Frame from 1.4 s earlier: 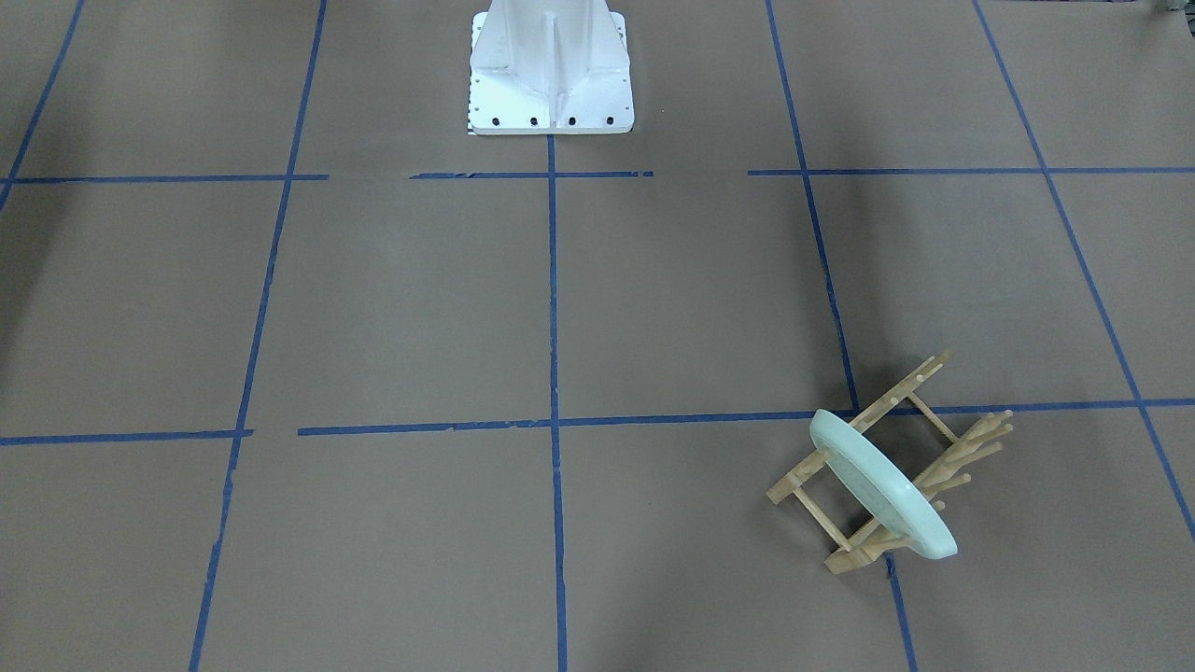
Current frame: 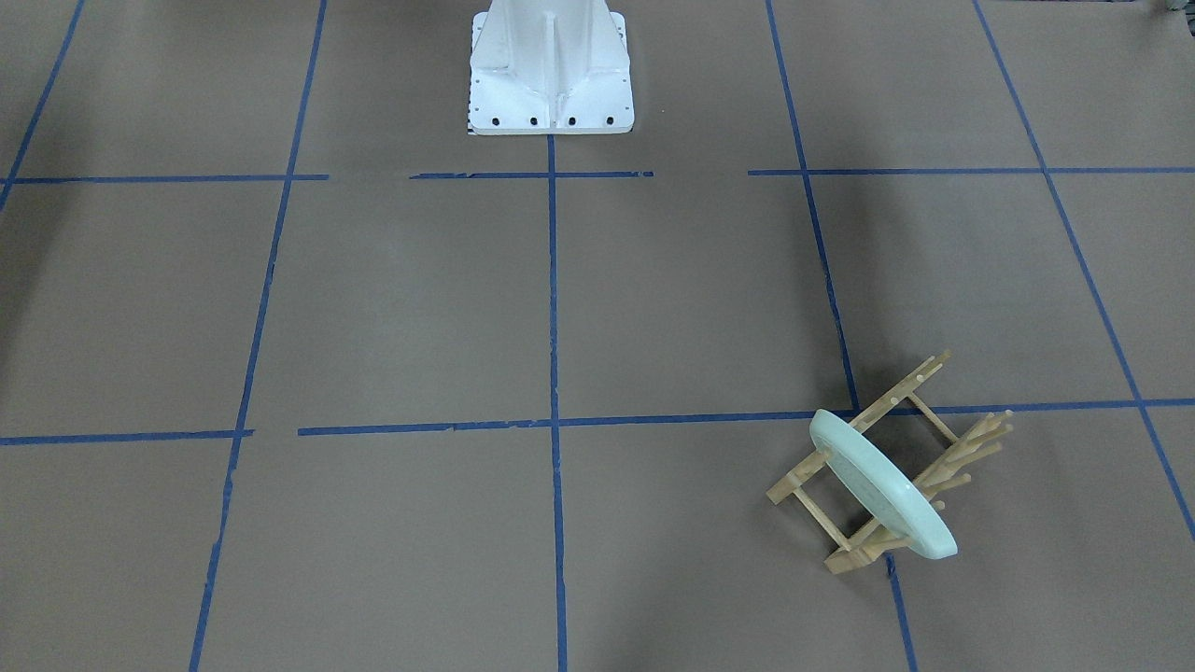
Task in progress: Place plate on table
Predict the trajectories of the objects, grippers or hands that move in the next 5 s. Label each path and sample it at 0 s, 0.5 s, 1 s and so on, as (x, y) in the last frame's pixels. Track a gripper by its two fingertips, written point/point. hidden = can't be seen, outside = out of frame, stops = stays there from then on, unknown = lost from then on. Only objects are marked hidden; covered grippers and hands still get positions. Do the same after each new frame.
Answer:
light blue plate: (883, 483) (883, 483) (883, 483) (883, 483) (883, 483) (883, 483) (883, 483) (883, 483) (876, 478) (866, 421) (852, 320)
robot's left gripper: outside outside outside (1101, 380)/(1093, 388) (1009, 437)/(1017, 459) (950, 465)/(951, 495) (920, 482)/(916, 513) (906, 487)/(900, 512) (889, 494)/(886, 503) (894, 437)/(893, 437) (857, 320)/(857, 320)

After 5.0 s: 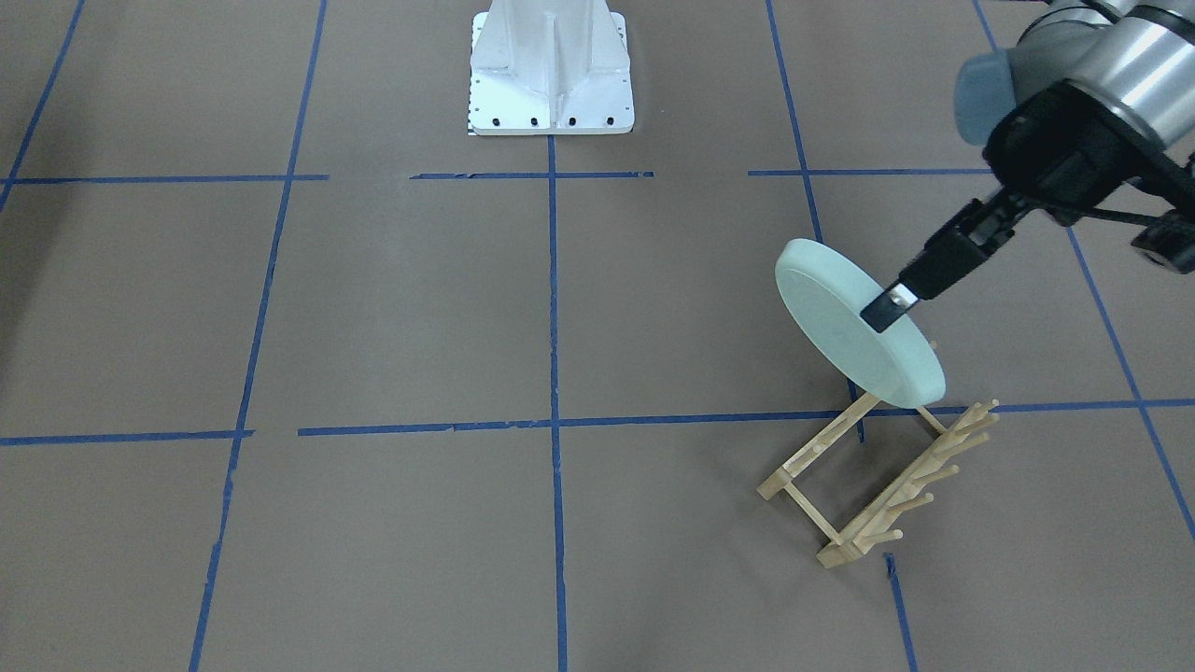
light blue plate: (859, 323) (792, 298) (725, 273) (690, 263) stops
robot's left gripper: (878, 323)/(877, 323) (705, 306)/(703, 308) (663, 304)/(662, 306) (655, 299)/(651, 303) (707, 298)/(666, 331) (1048, 321)/(969, 358) outside outside outside outside outside

